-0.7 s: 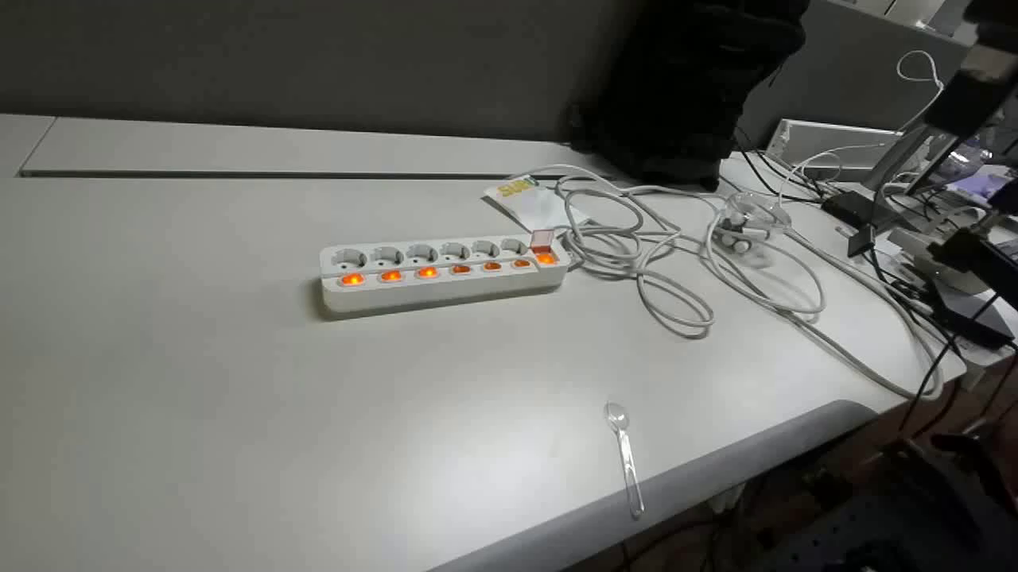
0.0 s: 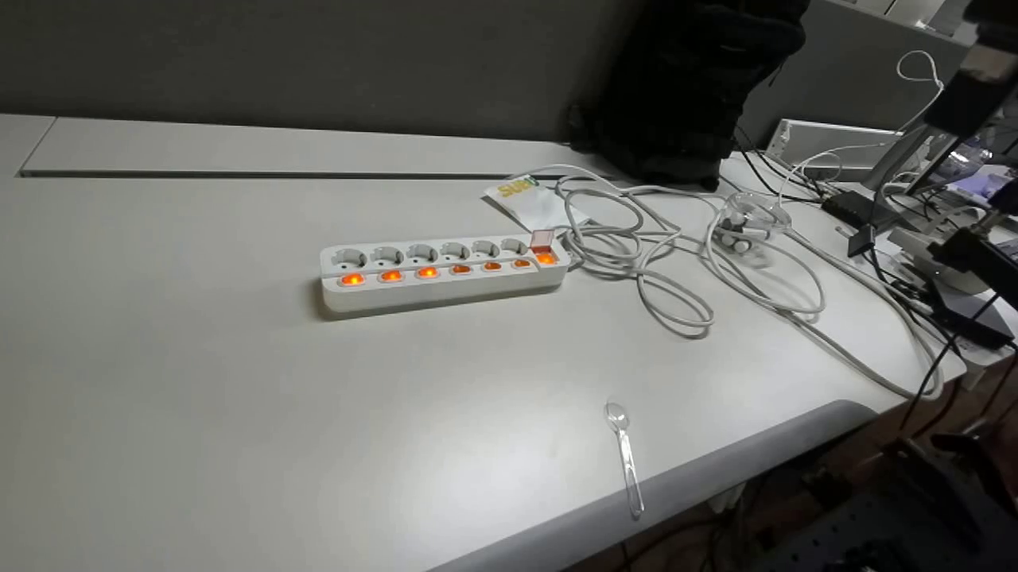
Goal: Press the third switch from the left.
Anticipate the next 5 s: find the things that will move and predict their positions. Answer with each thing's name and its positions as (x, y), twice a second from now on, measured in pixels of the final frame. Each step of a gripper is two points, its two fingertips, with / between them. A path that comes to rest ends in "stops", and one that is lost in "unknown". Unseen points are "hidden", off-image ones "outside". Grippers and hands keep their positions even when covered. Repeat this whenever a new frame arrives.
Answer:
gripper: outside/(957, 115) outside/(951, 110) (857, 47)/(764, 54) (691, 109)/(619, 121) (556, 162)/(527, 169) (469, 202)/(468, 202) (467, 200)/(466, 200) (465, 216)/(465, 216) (444, 257)/(444, 257) (434, 273)/(433, 273) (428, 269)/(427, 270)

